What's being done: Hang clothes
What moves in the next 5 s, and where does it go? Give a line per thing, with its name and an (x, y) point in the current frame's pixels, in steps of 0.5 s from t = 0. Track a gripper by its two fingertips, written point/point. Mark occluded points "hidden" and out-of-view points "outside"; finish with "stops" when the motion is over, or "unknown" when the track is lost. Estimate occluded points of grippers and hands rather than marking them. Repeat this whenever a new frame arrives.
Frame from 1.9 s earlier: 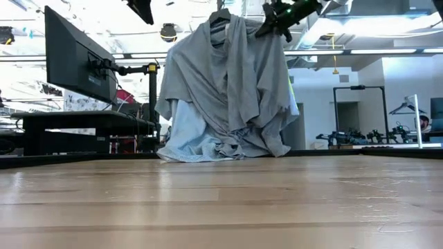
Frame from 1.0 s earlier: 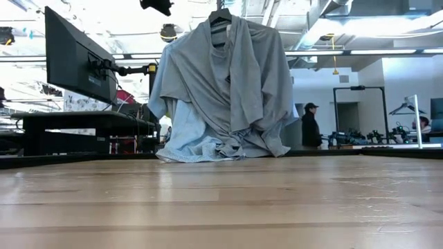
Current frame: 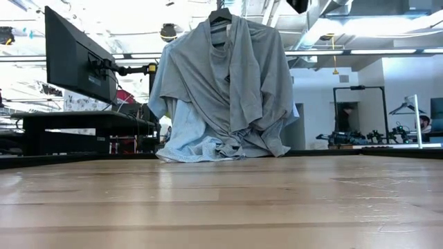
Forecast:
gray t-shirt: (231, 87) (231, 87) (231, 87) (231, 87) (231, 87) (231, 87) (231, 87) (231, 87) (230, 86) (241, 83) (251, 75)
light blue button-up shirt: (219, 93) (219, 93) (219, 93) (219, 93) (219, 93) (219, 93) (219, 93) (219, 93) (219, 93) (228, 93) (233, 92)
black hanger: (221, 32) (221, 32) (221, 32) (221, 32) (221, 32) (221, 32) (221, 32) (221, 32) (221, 32) (231, 31) (237, 22)
robot's left gripper: outside outside (169, 11)/(170, 4) (166, 12)/(167, 5) (166, 12)/(167, 6) (166, 12)/(167, 6) (166, 12)/(166, 6) (165, 14)/(165, 8) (163, 16)/(163, 11) stops
robot's right gripper: outside outside/(231, 11) outside/(221, 2) outside outside outside outside (263, 32)/(270, 34) (259, 35)/(262, 36) (262, 29)/(263, 29) (270, 2)/(271, 3)

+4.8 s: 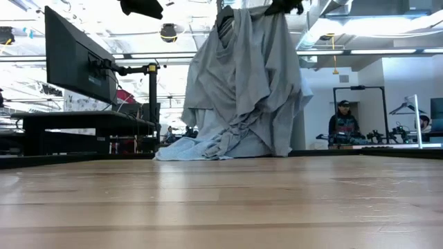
gray t-shirt: (245, 80) (260, 68) (269, 61) (267, 67) (256, 80) (247, 83) (240, 82) (230, 78) (237, 72) (266, 79) (290, 89)
light blue button-up shirt: (234, 92) (232, 91) (223, 90) stops
black hanger: (234, 28) (241, 14) hidden (216, 7) (198, 32) (191, 36) (189, 33) (173, 22) (150, 23) (141, 49) (143, 25)
robot's left gripper: (162, 17)/(162, 12) (162, 17)/(162, 12) (163, 12)/(164, 7) outside outside (168, 25)/(165, 21) (172, 38)/(171, 37) (160, 16)/(159, 15) (129, 30)/(129, 29) (127, 49)/(127, 49) outside
robot's right gripper: (267, 14)/(268, 15) outside outside outside outside outside outside outside outside outside outside

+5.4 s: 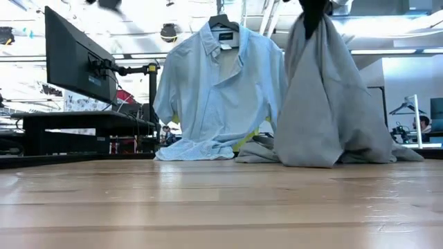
gray t-shirt: (330, 111) (329, 115) (328, 117) (321, 137) (320, 143) stops
light blue button-up shirt: (221, 90) (221, 90) (221, 90) (221, 90) (221, 90) (221, 90) (226, 90) (235, 82) (240, 73) (233, 72) (202, 87)
yellow t-shirt: (223, 91) (223, 91) (223, 91) (223, 91) (223, 91) (223, 91) (225, 91) (232, 90) (232, 91) (224, 91) (223, 91)
black hanger: (121, 2) (61, 93) (54, 117) (69, 157) (73, 167) stops
black hanger: (222, 35) (222, 35) (222, 35) (222, 35) (222, 35) (222, 35) (226, 34) (231, 24) (224, 13) (204, 15) (163, 50)
robot's left gripper: outside (74, 67)/(74, 64) (100, 77)/(104, 63) (131, 63)/(133, 59) (139, 71)/(140, 65) (137, 76)/(141, 70) (135, 79)/(140, 74) (134, 79)/(139, 75) (134, 75)/(138, 70) outside outside
robot's right gripper: (309, 37)/(309, 37) (302, 48)/(302, 48) (299, 52)/(299, 52) (257, 12)/(262, 22) outside/(270, 3) (257, 41)/(263, 41) (254, 42)/(257, 43) (262, 24)/(262, 24) outside outside (217, 10)/(217, 11)

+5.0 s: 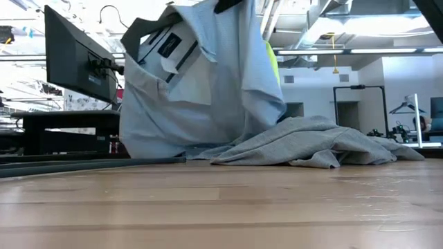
gray t-shirt: (320, 144) (320, 144) (320, 144) (320, 144) (320, 144) (320, 144) (320, 144) (320, 144) (320, 144) (325, 146) (329, 147)
light blue button-up shirt: (202, 87) (202, 86) (197, 83) (190, 78) (237, 95) (259, 105) (262, 108) (260, 119) (239, 136) (251, 134) (256, 135)
black hanger: (163, 50) (161, 48) (152, 45) (137, 36) (162, 26) (99, 44) (51, 92) (73, 156) (76, 158) stops
robot's left gripper: outside (147, 36)/(144, 31) (152, 31)/(152, 31) (129, 27)/(129, 26) (128, 16)/(128, 15) outside (28, 82)/(26, 76) (91, 81)/(89, 76) (124, 69)/(124, 64) (118, 66)/(118, 61) (117, 64)/(117, 59)
robot's right gripper: (217, 10)/(217, 11) (216, 7)/(216, 8) (219, 7)/(220, 12) (254, 23)/(254, 23) (279, 18)/(279, 18) (265, 31)/(265, 31) (263, 37)/(263, 37) (268, 36)/(271, 42) (211, 97)/(216, 100) (257, 142)/(260, 143) (278, 96)/(281, 99)

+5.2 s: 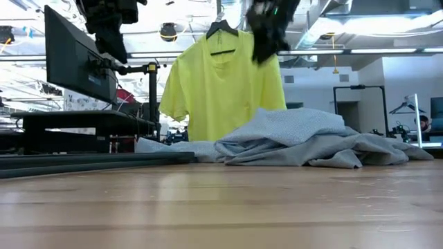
yellow t-shirt: (223, 91) (223, 91) (223, 91) (230, 88) (237, 86) (248, 77) (263, 64) (275, 59) (284, 59) (293, 59) (294, 58)
black hanger with white tag: (221, 39) (221, 39) (221, 39) (225, 38) (229, 36) (235, 28) (246, 13) hidden hidden hidden hidden
robot's left gripper: (126, 62)/(125, 57) (127, 63)/(127, 58) (122, 66)/(122, 62) (120, 68)/(121, 63) (119, 68)/(120, 64) (119, 68)/(120, 64) (119, 68)/(120, 64) (139, 30)/(140, 24) outside outside outside
robot's right gripper: (252, 60)/(256, 63) (264, 15)/(269, 17) (258, 32)/(267, 36) (253, 46)/(261, 49) (257, 37)/(258, 37) (267, 15)/(269, 15) outside outside outside outside outside

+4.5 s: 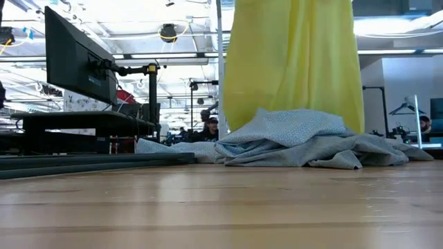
yellow t-shirt: (293, 59) (294, 58) (293, 59) (291, 61) (289, 63) (288, 65) (293, 64) (297, 64) (297, 68) (299, 73) (306, 80)
black hanger with white tag: hidden hidden (249, 1) (241, 2) (234, 3) (227, 6) (220, 6) (212, 6) (197, 11) (163, 24) (101, 48)
robot's left gripper: outside outside outside outside outside outside (182, 25)/(181, 24) outside outside outside outside
robot's right gripper: outside outside outside outside outside outside outside outside (306, 1)/(306, 1) outside (298, 6)/(298, 6)

